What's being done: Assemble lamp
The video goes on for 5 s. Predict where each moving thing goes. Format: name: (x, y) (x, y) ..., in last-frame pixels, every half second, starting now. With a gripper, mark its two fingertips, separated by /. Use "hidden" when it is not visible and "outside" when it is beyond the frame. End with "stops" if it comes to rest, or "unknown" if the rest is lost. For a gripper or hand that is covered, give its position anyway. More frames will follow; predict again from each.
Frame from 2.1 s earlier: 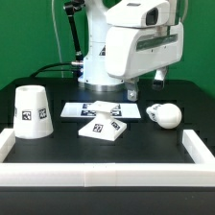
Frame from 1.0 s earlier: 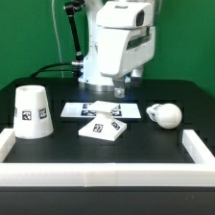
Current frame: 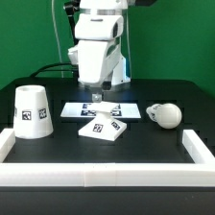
white square lamp base: (103, 123) (103, 123) (103, 123) (103, 123) (103, 123) (104, 123) (107, 123) (117, 132) (132, 141) (133, 141) (146, 144)
gripper: (98, 101)/(105, 90) (94, 104)/(106, 94) (94, 106)/(107, 96) (95, 111)/(108, 101) (94, 112)/(107, 102) (95, 112)/(105, 104) (96, 112)/(105, 104) (106, 119)/(118, 111) (121, 127)/(139, 120) (120, 126)/(144, 121) (139, 129)/(165, 125)

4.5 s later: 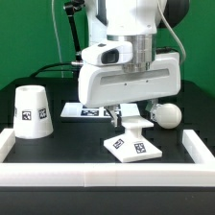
white square lamp base: (133, 141) (146, 144) (159, 146) (172, 148) stops
gripper: (120, 126)/(144, 121) (139, 129)/(165, 125) (156, 133)/(185, 130) (158, 135)/(187, 132) (150, 124)/(186, 119) (148, 102)/(178, 98) (155, 99)/(177, 92) (159, 101)/(180, 94) (164, 106)/(184, 98) (165, 101)/(186, 94) (164, 104)/(185, 95)

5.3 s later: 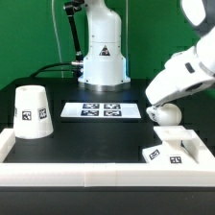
white lamp bulb: (165, 116) (165, 116) (165, 116) (165, 116) (164, 113) (160, 105) (153, 90) (143, 83) (133, 78) (126, 83) (122, 75)
gripper: (162, 105)/(184, 97) (160, 108)/(183, 100) (157, 116)/(180, 108) (156, 123)/(179, 114) (156, 124)/(174, 117) (153, 121)/(171, 113) (139, 91)/(160, 82) (135, 99)/(156, 89) (120, 88)/(142, 79) (115, 91)/(138, 83) (109, 80)/(135, 74)

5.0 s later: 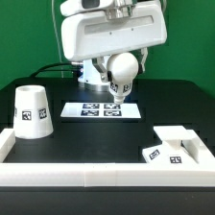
white lamp bulb: (122, 75) (116, 77) (130, 75) (137, 74) (152, 77) (159, 80) (162, 87) (163, 88) (162, 89) (171, 90) (173, 92)
gripper: (109, 80)/(135, 74) (102, 81)/(129, 76) (129, 75)/(156, 69) (111, 75)/(138, 74) (146, 78)/(175, 74) (146, 81)/(176, 77) (148, 89)/(178, 84) (149, 88)/(178, 85) (145, 88)/(174, 86) (160, 87)/(189, 86) (160, 89)/(189, 87)

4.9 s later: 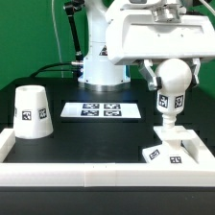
white lamp bulb: (173, 90) (175, 96) (174, 101) (172, 106) (171, 106) (171, 106) (170, 106) (172, 107) (175, 107) stops
gripper: (159, 88)/(188, 87) (162, 95)/(190, 93) (162, 99)/(190, 96) (160, 105)/(187, 103) (159, 105)/(186, 103) (155, 106)/(189, 102) (155, 99)/(189, 97) (157, 94)/(191, 91) (162, 99)/(196, 91) (162, 100)/(193, 89) (156, 103)/(185, 93)

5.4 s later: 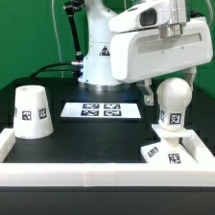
white lamp bulb: (174, 107) (174, 107) (174, 107) (174, 106) (177, 105) (181, 104) (182, 105) (177, 107) stops
gripper: (155, 104)/(184, 94) (161, 102)/(190, 93) (165, 101)/(189, 93) (163, 99)/(193, 92) (158, 98)/(193, 94) (165, 98)/(196, 96) (165, 97)/(200, 96) (160, 99)/(202, 93) (162, 100)/(197, 93) (168, 102)/(189, 94) (175, 104)/(183, 95)

